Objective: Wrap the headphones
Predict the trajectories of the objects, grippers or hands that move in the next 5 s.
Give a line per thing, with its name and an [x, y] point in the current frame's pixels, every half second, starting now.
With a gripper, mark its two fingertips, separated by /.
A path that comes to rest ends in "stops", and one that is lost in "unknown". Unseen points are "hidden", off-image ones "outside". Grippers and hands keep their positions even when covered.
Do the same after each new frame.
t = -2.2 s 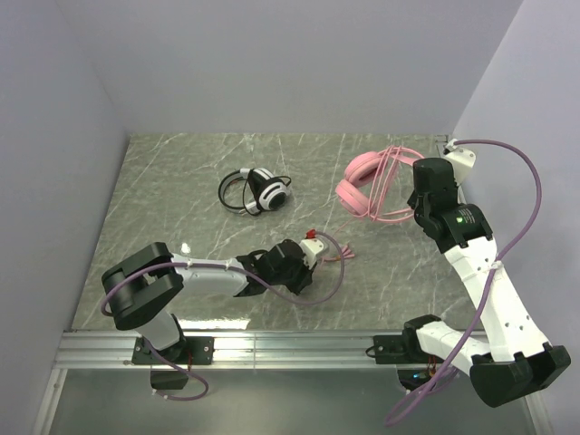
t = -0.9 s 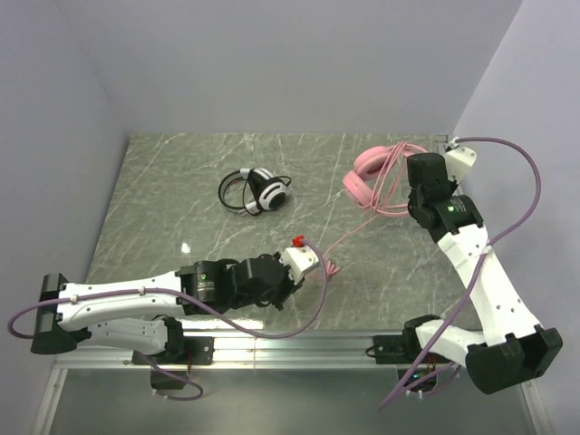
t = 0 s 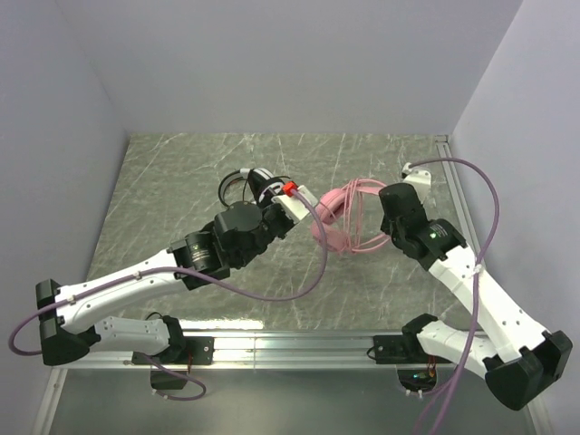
pink headphones with cable: [351, 216] [338, 234] [333, 235] [332, 234] [336, 220] [339, 202] [345, 183] [348, 177] [350, 176] [359, 172] [368, 169]
left gripper: [295, 217]/[293, 213] [298, 204]/[296, 200] [315, 182]/[314, 179] [325, 178]/[324, 175] [324, 181]/[324, 178] [328, 192]/[329, 189] [333, 205]/[334, 202] [342, 237]/[341, 233] [349, 238]/[348, 234] [355, 244]/[354, 240] [362, 251]/[361, 246]
right gripper: [384, 217]/[390, 217] [376, 232]/[382, 232] [372, 232]/[379, 231] [372, 230]/[379, 227] [376, 214]/[384, 212] [381, 195]/[390, 194] [389, 181]/[398, 179] [393, 177]/[402, 175] [395, 175]/[404, 173] [404, 176]/[412, 174] [414, 177]/[421, 175]

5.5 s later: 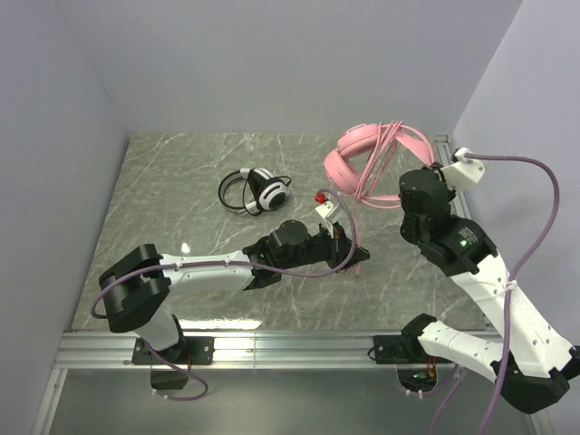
pink headphones with cable: [378, 165] [368, 188] [362, 220] [361, 230] [359, 236] [355, 239] [353, 243] [351, 249] [349, 254] stops
left gripper: [369, 257]/[368, 253] [354, 258]/[356, 255] [346, 259]/[350, 257] [355, 256]/[357, 253] [351, 255]/[354, 251] [349, 255]/[352, 251] [347, 257]/[350, 254] [345, 261]/[349, 258] [342, 264]/[347, 262] stops
right gripper: [424, 179]/[430, 177] [404, 195]/[410, 194] [391, 223]/[396, 223] [388, 236]/[393, 237] [384, 244]/[389, 245] [380, 248]/[386, 250] [377, 253]/[382, 255] [372, 257]/[378, 260] [369, 261]/[374, 264] [367, 262]/[372, 265] [363, 262]/[369, 264]

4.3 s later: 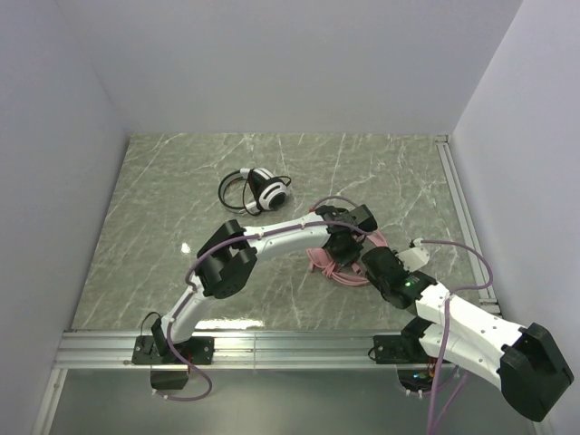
left gripper: [340, 264]/[344, 262] [339, 264]/[343, 262] [338, 263]/[343, 261] [334, 260]/[339, 258] [333, 258]/[337, 257] [333, 259]/[338, 258] [333, 261]/[338, 259] [334, 261]/[339, 260] [337, 263]/[342, 261] [340, 266]/[346, 265] [341, 266]/[355, 266]
right gripper: [368, 262]/[373, 265] [364, 262]/[370, 265] [361, 261]/[366, 264] [359, 249]/[364, 252] [357, 248]/[363, 251] [361, 250]/[366, 253] [365, 252]/[370, 255] [367, 253]/[372, 256] [369, 255]/[375, 257] stops

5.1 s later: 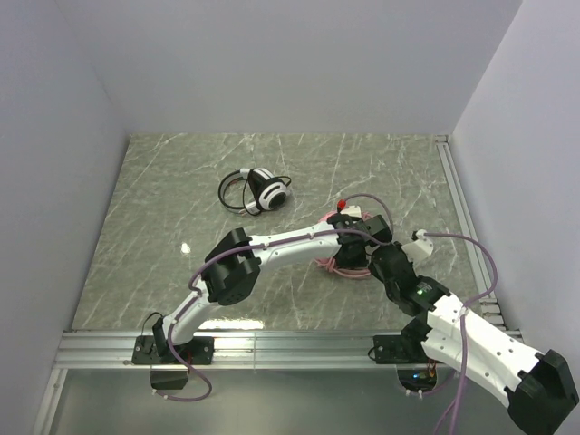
left gripper: [341, 266]/[359, 266] [341, 265]/[364, 265] [344, 261]/[371, 259] [345, 257]/[374, 254] [347, 255]/[378, 252] [347, 250]/[382, 244] [348, 243]/[387, 235] [316, 232]/[346, 223] [282, 222]/[304, 212] [248, 236]/[265, 217] [213, 258]/[227, 228]
right gripper: [373, 256]/[379, 259] [374, 256]/[380, 259] [374, 259]/[379, 261] [372, 260]/[378, 263] [372, 267]/[382, 256] [372, 267]/[382, 250] [371, 266]/[382, 244] [368, 255]/[386, 232] [365, 243]/[390, 219] [375, 243]/[393, 219] [389, 248]/[396, 224]

